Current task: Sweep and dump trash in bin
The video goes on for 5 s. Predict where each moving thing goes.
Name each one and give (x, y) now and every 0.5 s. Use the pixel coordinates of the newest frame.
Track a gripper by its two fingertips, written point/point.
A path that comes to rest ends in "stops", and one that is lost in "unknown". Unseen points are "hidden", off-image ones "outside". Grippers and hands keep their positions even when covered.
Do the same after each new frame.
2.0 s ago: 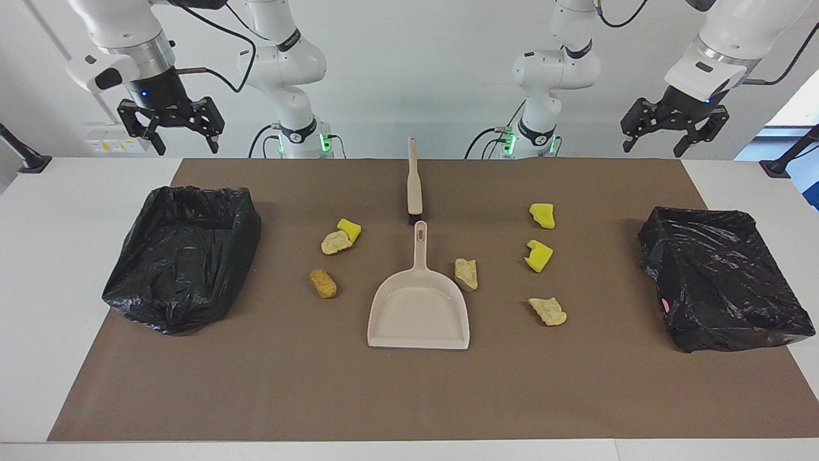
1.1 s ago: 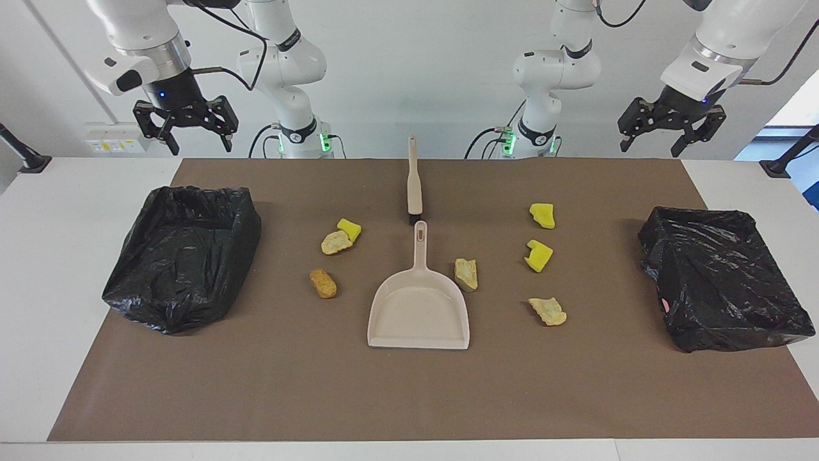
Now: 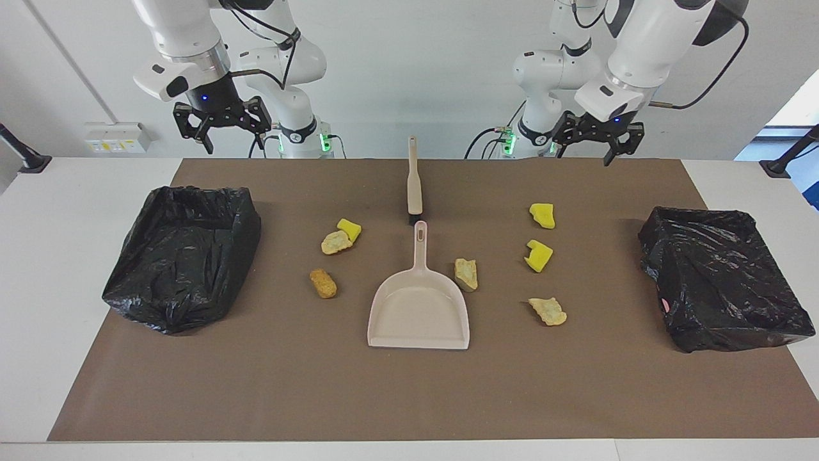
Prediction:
beige dustpan: (418, 303) (418, 303) (418, 303) (418, 303) (418, 303) (418, 303) (418, 303) (418, 303) (419, 303) (405, 292) (388, 276)
beige hand brush: (413, 184) (413, 184) (413, 184) (413, 184) (413, 184) (413, 184) hidden (436, 191) (450, 207) (467, 226) (492, 243)
bread wedge: (466, 273) (466, 273) (466, 273) (466, 273) (466, 273) (466, 273) (466, 273) (466, 273) (466, 273) (478, 286) (498, 301)
robot's left gripper: (561, 156)/(604, 162) (498, 168)/(537, 174) (443, 168)/(477, 173) (412, 164)/(442, 168) (396, 152)/(425, 155) (398, 152)/(421, 154) (409, 154)/(417, 155) (431, 162)/(440, 162) (444, 173)/(453, 173) (454, 191)/(463, 192) (478, 209)/(486, 208)
robot's right gripper: (213, 151)/(259, 147) (220, 151)/(266, 146) (218, 151)/(264, 147) (266, 205)/(309, 201) (334, 230)/(373, 230) (388, 238)/(424, 238) (402, 243)/(437, 243) (403, 247)/(435, 246) (414, 248)/(426, 248) (409, 240)/(422, 238) (345, 214)/(357, 209)

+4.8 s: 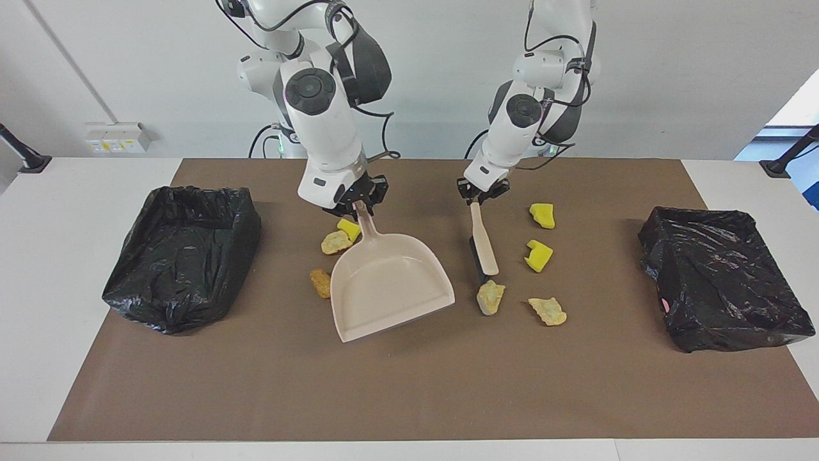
beige dustpan: (388, 280) (389, 267) (408, 257) (425, 253) (440, 254) stops
beige hand brush: (482, 239) (513, 250) (546, 227) (568, 204) (575, 186) (549, 201) (530, 222) (506, 237) (474, 236) (501, 251) (563, 289)
yellow sponge piece: (543, 215) (543, 215) (543, 215) (543, 215) (542, 215) (538, 218) (513, 231) (479, 239) (440, 236) stops
yellow sponge piece: (539, 255) (539, 255) (539, 255) (539, 255) (539, 255) (536, 255) (515, 260) (489, 263) (453, 266) (444, 266) (444, 266)
bread wedge: (490, 297) (514, 309) stops
robot's left gripper: (468, 203)/(477, 204) (494, 210)/(503, 210) (521, 187)/(531, 185) (539, 169)/(547, 164) (534, 162)/(540, 156) (514, 185)/(519, 179) (505, 203)/(512, 200) (492, 201)/(501, 201) (463, 198)/(472, 199) (494, 208)/(504, 210) (567, 242)/(577, 244)
robot's right gripper: (359, 220)/(372, 215) (333, 223)/(343, 215) (339, 234)/(344, 224) (377, 236)/(381, 227) (386, 232)/(391, 224) stops

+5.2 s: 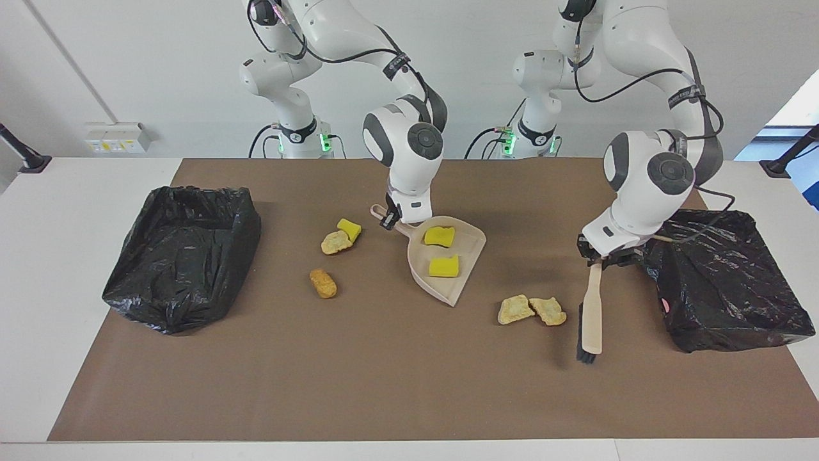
beige dustpan: (442, 254) (442, 254) (442, 254) (442, 254) (441, 254) (438, 255) (419, 263) (389, 272) (329, 273) (227, 249) (143, 231)
beige hand brush: (591, 312) (585, 317) (531, 290) (481, 259) (472, 246) (490, 234) (487, 216) (471, 193) (452, 180) (447, 178) (443, 175)
yellow sponge piece: (439, 236) (439, 236) (439, 236) (439, 236) (438, 236) (437, 238) (420, 244) (394, 252) (336, 250) (238, 228) (155, 209)
yellow sponge piece: (444, 266) (444, 266) (444, 266) (427, 257) (425, 255) (423, 257) (402, 263) (370, 271) (307, 271) (208, 251) (123, 230)
bread wedge: (514, 309) (514, 309) (489, 296) (451, 266) (447, 263) (449, 268) (431, 278) (399, 289) (339, 288) (240, 261) (157, 241)
flat bread piece: (548, 310) (548, 310) (508, 278) (470, 245) (460, 242) (464, 244) (450, 251) (424, 262) (368, 259) (270, 232) (190, 216)
robot's left gripper: (589, 263)/(601, 266) (597, 276)/(609, 279) (547, 248)/(556, 253) (495, 219)/(504, 223) (480, 203)/(489, 207) (490, 189)/(501, 191) (493, 178)/(503, 178) (459, 157)/(468, 157) (440, 148)/(448, 147) (434, 148)/(442, 147) (428, 145)/(436, 145)
robot's right gripper: (389, 227)/(395, 219) (389, 228)/(394, 219) (389, 228)/(394, 219) (389, 228)/(394, 219) (388, 228)/(394, 219) (387, 228)/(393, 220) (370, 230)/(377, 222) (336, 234)/(345, 226) (279, 234)/(289, 226) (168, 214)/(180, 205) (76, 185)/(89, 176)

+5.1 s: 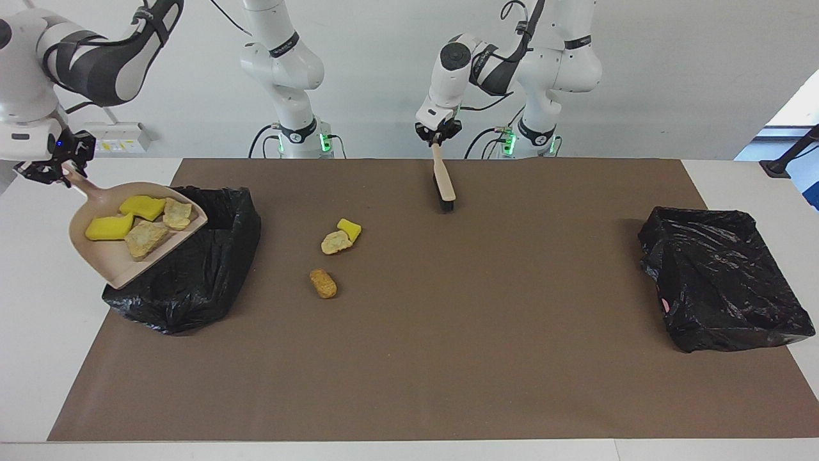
beige dustpan: (131, 228) (128, 229) (127, 229) (112, 221) (84, 199) (89, 211) (90, 227) (85, 206) (183, 205) (275, 225) (357, 251)
yellow sponge piece: (142, 206) (140, 210) (149, 216) (151, 218) (132, 202) (142, 218) (152, 242) (151, 242) (138, 246) stops
yellow sponge piece: (110, 227) (116, 233) (130, 239) (157, 251) stops
bread wedge: (145, 238) (154, 239) (172, 252) (192, 255) stops
robot's left gripper: (429, 145)/(437, 145) (432, 148)/(440, 147) (433, 150)/(447, 150) (436, 160)/(466, 163) (481, 213)/(516, 214) (536, 230)/(578, 232) (587, 196)/(635, 198) (610, 154)/(659, 157) stops
robot's right gripper: (66, 184)/(79, 175) (50, 188)/(62, 179) (50, 190)/(61, 180) (38, 182)/(49, 172) outside/(12, 135) (16, 165)/(27, 154) (22, 184)/(31, 172) (10, 144)/(24, 134) (114, 144)/(126, 136) (227, 166)/(239, 160) (321, 188)/(333, 185)

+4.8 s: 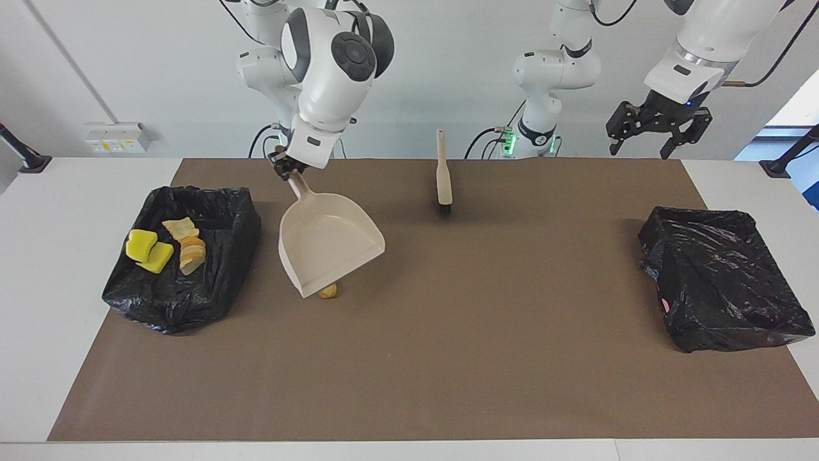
beige dustpan: (326, 237) (392, 267) (450, 290) (455, 296) stops
beige hand brush: (444, 177) (444, 177) hidden hidden hidden (444, 177) (444, 177) (444, 177) (444, 177) (439, 178) (423, 183)
robot's left gripper: (616, 152)/(663, 155) (617, 152)/(664, 155) (620, 152)/(667, 155) (620, 152)/(667, 155) (620, 152)/(667, 155) (620, 152)/(667, 155) (620, 152)/(667, 155) (618, 152)/(665, 155) (594, 150)/(641, 155) (536, 181)/(580, 185) (471, 218)/(509, 223)
robot's right gripper: (281, 176)/(293, 172) (370, 206)/(382, 205) (444, 233)/(456, 233) (450, 246)/(461, 246) (436, 229)/(468, 228) (428, 162)/(462, 160) (425, 142)/(457, 139) (427, 145)/(456, 144) (427, 148)/(453, 147) (436, 151)/(444, 151) (421, 146)/(430, 146)

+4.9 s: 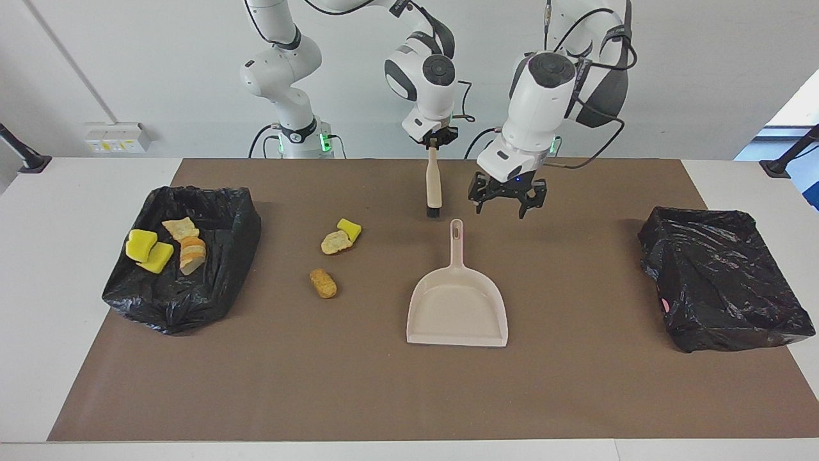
beige dustpan: (457, 301) (457, 301) (457, 301) (454, 301) (456, 298) (448, 283) (439, 265) (435, 245) (431, 222) (432, 217) (433, 227)
beige hand brush: (434, 179) (365, 202) (310, 230) (294, 271) (324, 262) (307, 229) (302, 216) (333, 221) (384, 216) (403, 209) (356, 228)
small yellow sponge piece: (349, 229) (349, 229) (349, 229) (349, 229) (349, 229) (349, 229) (349, 229) (358, 228) (396, 219) (415, 207) (415, 217)
oval bread piece: (337, 242) (337, 242) (337, 242) (337, 242) (337, 242) (337, 242) (337, 242) (350, 241) (403, 229) (430, 226) (433, 234)
brown nugget: (324, 283) (324, 283) (324, 283) (324, 283) (345, 274) stops
robot's left gripper: (479, 212)/(518, 217) (444, 240)/(479, 246) (436, 241)/(470, 248) (445, 246)/(461, 249) (460, 245)/(472, 247) (471, 230)/(482, 235) (480, 225)/(487, 233) (483, 219)/(487, 229) (476, 200)/(478, 209) (478, 196)/(480, 205) (480, 208)/(484, 217)
robot's right gripper: (428, 148)/(436, 148) (363, 148)/(372, 149) (288, 191)/(298, 192) (275, 234)/(285, 233) (317, 223)/(326, 221) (298, 186)/(308, 186) (295, 176)/(304, 177) (330, 185)/(339, 185) (381, 182)/(389, 182) (398, 172)/(406, 171) (326, 175)/(336, 173)

